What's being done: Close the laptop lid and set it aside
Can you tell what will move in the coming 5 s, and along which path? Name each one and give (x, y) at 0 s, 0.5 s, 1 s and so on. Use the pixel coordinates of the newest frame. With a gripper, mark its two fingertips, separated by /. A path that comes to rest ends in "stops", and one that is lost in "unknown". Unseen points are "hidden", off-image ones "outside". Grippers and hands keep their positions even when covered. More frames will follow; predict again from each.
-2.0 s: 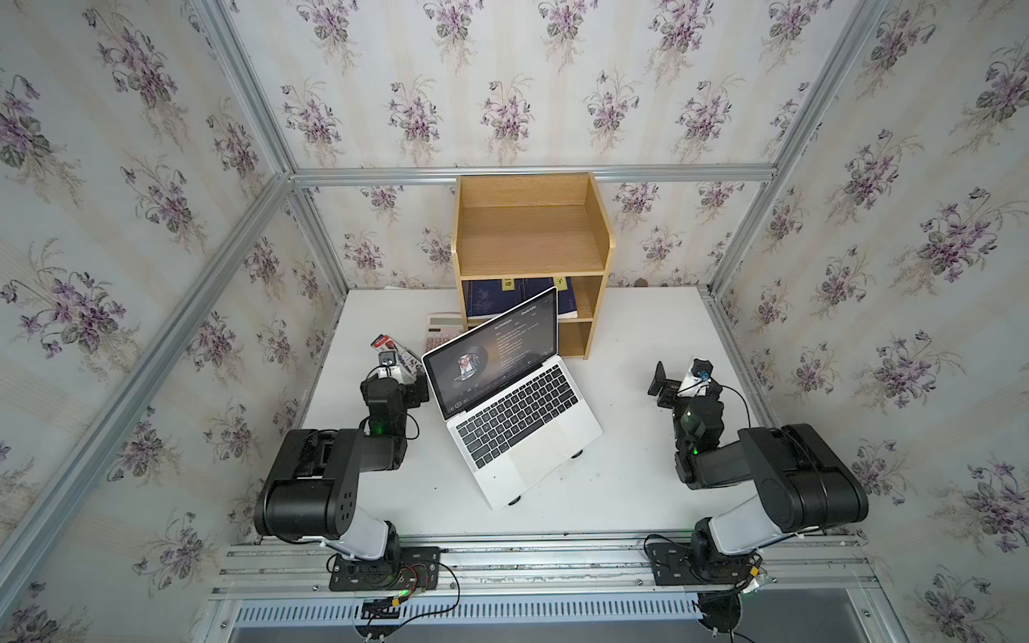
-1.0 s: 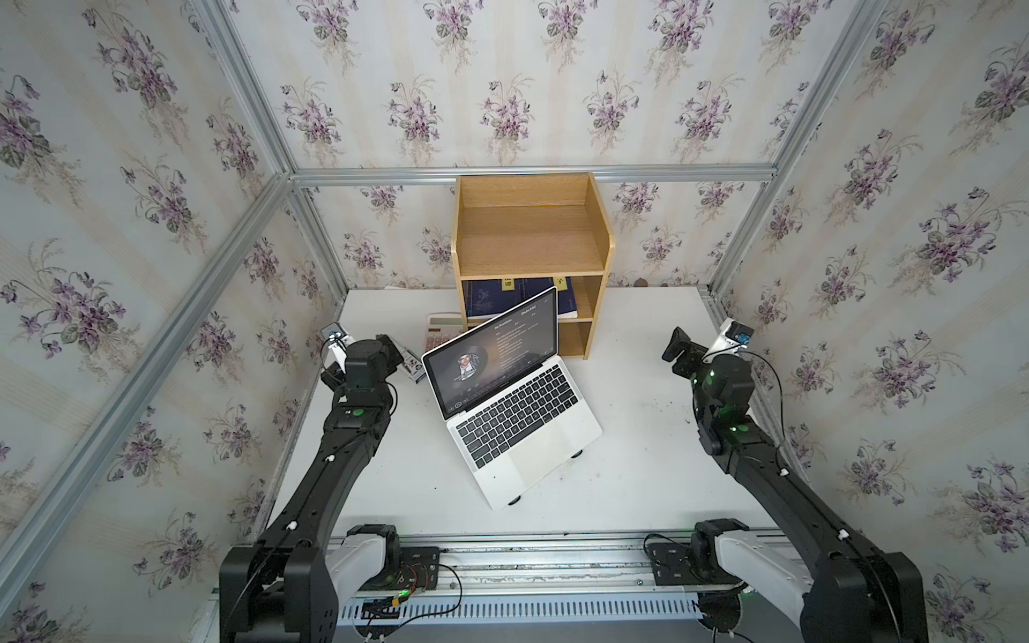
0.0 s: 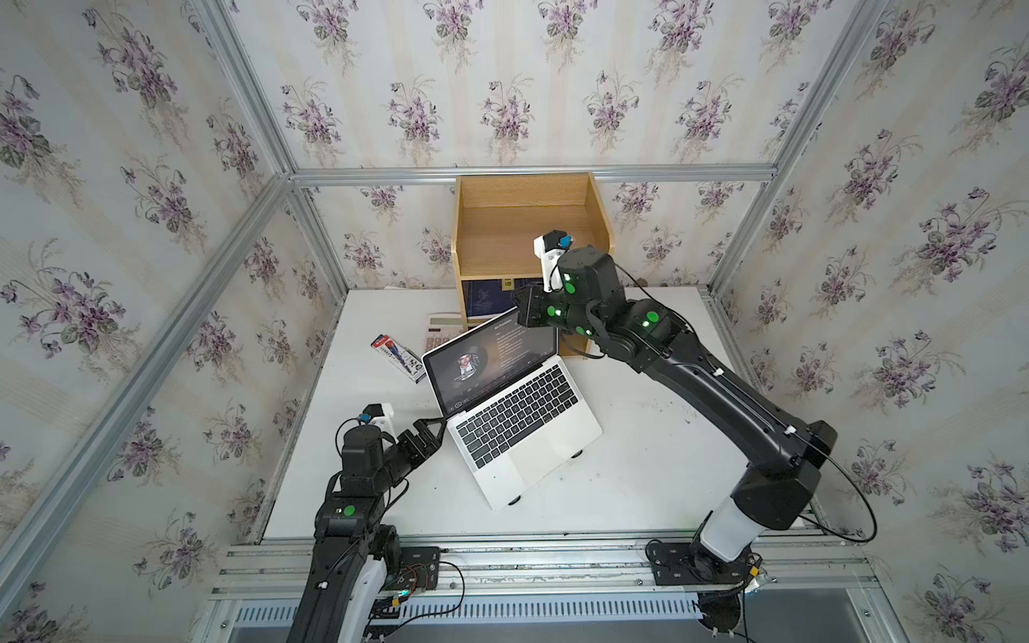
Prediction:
silver laptop: (511, 397) (511, 397) (511, 397) (511, 399) (513, 402) (516, 409) (523, 428) stops
robot's left gripper: (422, 441)/(445, 421) (436, 443)/(457, 426) (439, 443)/(459, 428) (438, 443)/(458, 428) (429, 445)/(451, 428) (419, 449)/(444, 430) (403, 450)/(430, 428) (399, 443)/(427, 421) (427, 454)/(452, 438) (446, 458)/(466, 447) (460, 456)/(481, 452)
robot's right gripper: (513, 294)/(515, 294) (491, 305)/(495, 305) (487, 307)/(494, 305) (494, 310)/(501, 308) (499, 315)/(506, 313) (509, 326)/(516, 323) (523, 349)/(531, 347) (546, 407)/(554, 403) (539, 435)/(547, 432) (537, 444)/(543, 441) (543, 433)/(549, 431)

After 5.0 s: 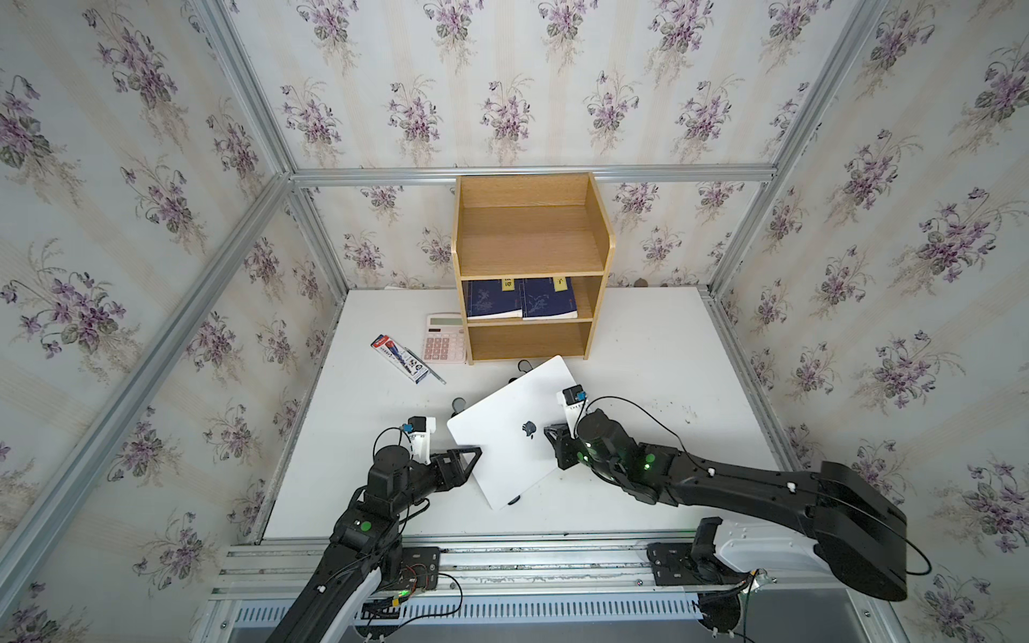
silver laptop: (526, 431) (526, 431) (526, 431) (527, 432) (527, 434) (527, 428) (518, 428) (491, 416) (465, 407) (466, 363) (462, 280)
robot's left gripper: (460, 456)/(481, 452) (470, 462)/(485, 459) (473, 456)/(484, 454) (476, 454)/(487, 452) (481, 449)/(491, 448) (490, 441)/(493, 441) (482, 434)/(486, 433) (457, 429)/(461, 428) (422, 431)/(425, 430) (422, 392)/(422, 390) (429, 315)/(428, 310)
robot's right gripper: (544, 430)/(551, 428) (599, 395)/(609, 396) (591, 403)/(599, 403) (590, 408)/(598, 409) (590, 413)/(598, 414) (587, 411)/(595, 412) (602, 401)/(610, 403) (627, 387)/(637, 390) (629, 376)/(659, 391) (654, 377)/(677, 396) (637, 373)/(657, 391)

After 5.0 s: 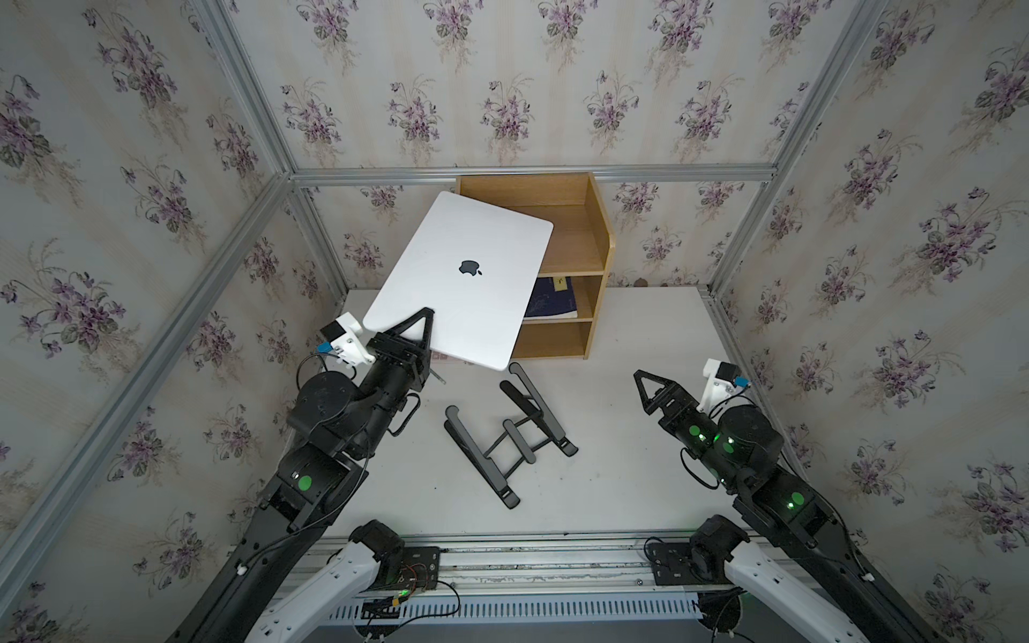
silver laptop: (461, 280) (524, 254) (526, 252) (527, 265) (524, 262) (524, 263) (525, 260) (526, 255) (530, 249) stops
robot's left gripper: (429, 315)/(428, 310) (499, 283)/(500, 278) (508, 278)/(508, 273) (511, 289)/(511, 283) (508, 287)/(508, 281) (510, 294)/(511, 273) (517, 294)/(521, 268) (515, 288)/(521, 262) (523, 282)/(530, 254) (511, 291)/(524, 255) (492, 319)/(509, 284)
robot's right gripper: (637, 373)/(657, 391) (638, 374)/(655, 392) (637, 382)/(653, 399) (628, 382)/(644, 400) (617, 385)/(635, 402) (613, 387)/(631, 403) (610, 385)/(628, 400) (606, 379)/(627, 395) (605, 377)/(628, 392) (611, 379)/(633, 395) (623, 380)/(649, 395)

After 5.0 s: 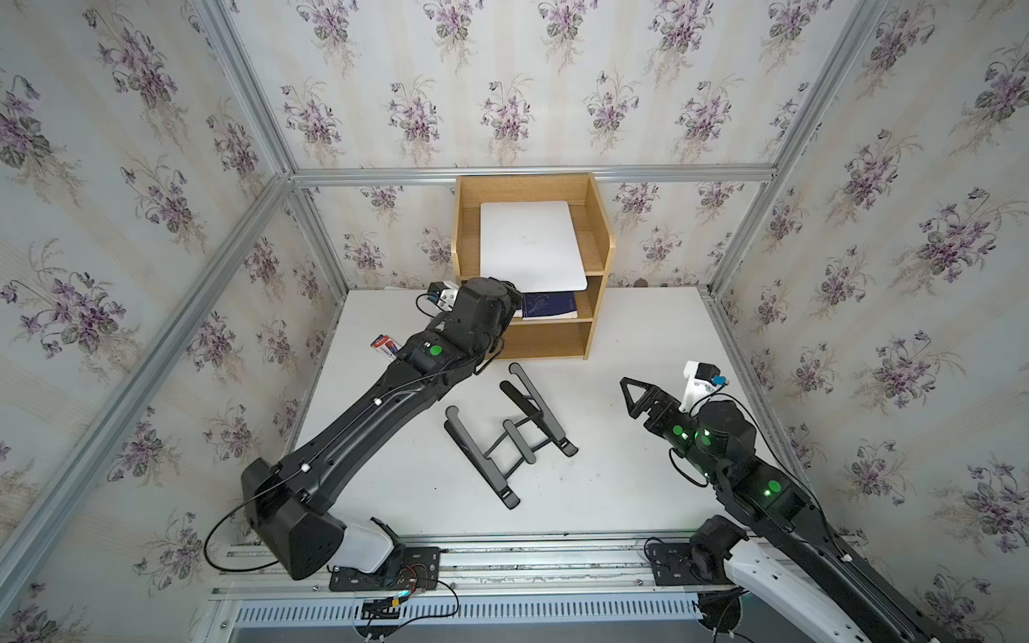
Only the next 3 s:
robot's left gripper: (492, 319)/(509, 284) (442, 324)/(477, 306) (365, 354)/(414, 342) (336, 401)/(378, 382) (352, 394)/(392, 380) (379, 379)/(419, 375) (381, 375)/(420, 372)
robot's right gripper: (623, 380)/(649, 395) (652, 368)/(686, 384) (653, 373)/(698, 384) (672, 367)/(717, 379) (677, 369)/(721, 381) (662, 364)/(703, 371) (662, 363)/(703, 371)

